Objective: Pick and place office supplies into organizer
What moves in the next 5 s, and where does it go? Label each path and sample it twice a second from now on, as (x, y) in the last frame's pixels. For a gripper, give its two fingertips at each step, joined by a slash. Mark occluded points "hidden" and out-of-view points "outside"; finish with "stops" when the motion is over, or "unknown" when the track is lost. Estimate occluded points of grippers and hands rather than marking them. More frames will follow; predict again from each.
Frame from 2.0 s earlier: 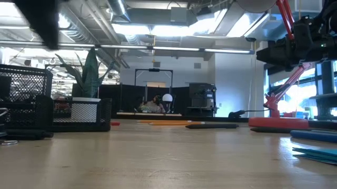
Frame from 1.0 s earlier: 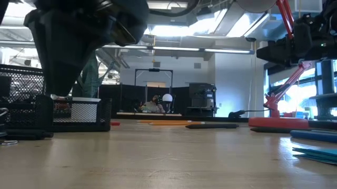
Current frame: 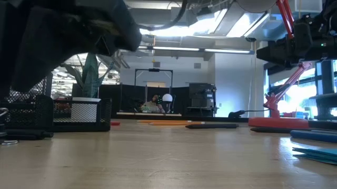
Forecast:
black binder clip: (4, 128) (4, 128) (4, 128) (4, 128) (4, 128) (4, 128) (13, 118) (28, 96) (60, 57) (54, 39) (39, 42)
robot's left gripper: (3, 87)/(16, 93) outside/(12, 96) outside/(3, 110) outside outside outside (2, 86)/(2, 86) (12, 73)/(12, 73) (53, 44)/(53, 44) (37, 28)/(37, 28) (15, 43)/(15, 43)

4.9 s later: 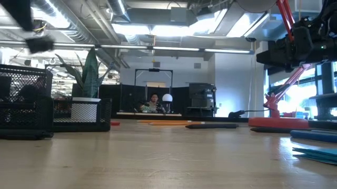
black binder clip: (39, 42) hidden (3, 92) (6, 95) (5, 96) (3, 111) (3, 119) stops
robot's left gripper: (29, 33)/(29, 33) outside outside outside outside outside outside outside/(1, 60) (95, 37)/(94, 31) (46, 112)/(37, 114) (40, 121)/(28, 127)

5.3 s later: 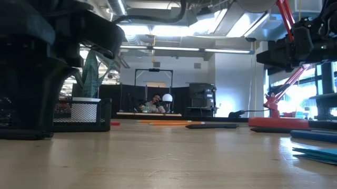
black pen: (21, 135) (18, 135) (17, 135) (35, 94) (74, 23) (52, 31) (58, 101) (68, 107) stops
robot's left gripper: (46, 124)/(36, 129) (24, 148)/(14, 154) (24, 150)/(20, 153) (81, 87)/(81, 87) outside outside (76, 10)/(76, 10) (73, 13)/(73, 13) (74, 14)/(74, 14) (78, 13)/(78, 12) (84, 8)/(84, 8)
robot's right gripper: (256, 56)/(256, 59) (256, 56)/(256, 59) (256, 56)/(256, 59) (256, 56)/(256, 59) (256, 56)/(256, 59) (256, 56)/(256, 59) (256, 56)/(256, 59) (256, 56)/(256, 59) (256, 53)/(256, 56) (256, 49)/(256, 53) (256, 49)/(256, 52)

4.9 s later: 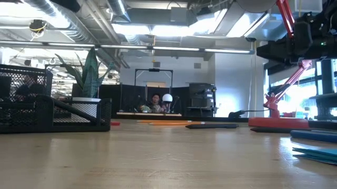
robot's left gripper: (80, 11)/(80, 11) outside outside (85, 4)/(84, 4) (87, 8)/(86, 7) (88, 8)/(87, 8) (90, 12)/(90, 11) outside outside (108, 40)/(112, 33) (89, 81)/(95, 78)

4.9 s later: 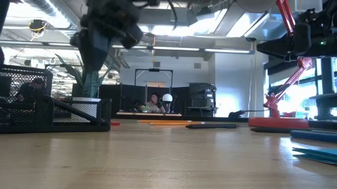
black pen: (68, 108) (68, 108) (68, 108) (68, 108) (73, 109) (62, 87) (104, 50) (122, 0) (88, 16) (61, 46) (53, 60)
robot's left gripper: (90, 74)/(96, 71) (63, 88)/(68, 89) (64, 91)/(71, 92) (64, 105)/(70, 107) (62, 112)/(65, 114) (54, 96)/(55, 96) (103, 59)/(104, 58) (123, 3)/(124, 2) (88, 27)/(89, 26) (61, 57)/(61, 56) (42, 84)/(42, 84)

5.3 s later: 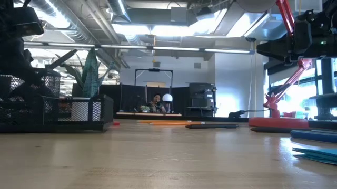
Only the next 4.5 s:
black pen: (48, 68) (36, 79) (30, 85) stops
robot's left gripper: (38, 87)/(37, 86) (39, 85)/(37, 84) (44, 49)/(41, 45) (73, 17)/(72, 13) (110, 25)/(109, 22) (123, 57)/(121, 57) (136, 70)/(132, 72) (119, 97)/(112, 100) (124, 97)/(117, 100) (126, 97)/(120, 100)
robot's right gripper: (257, 47)/(257, 50) (257, 47)/(257, 50) (257, 47)/(257, 50) (257, 47)/(257, 50) (257, 47)/(257, 50) (257, 48)/(257, 50) (256, 51)/(256, 53) (256, 56)/(256, 58) stops

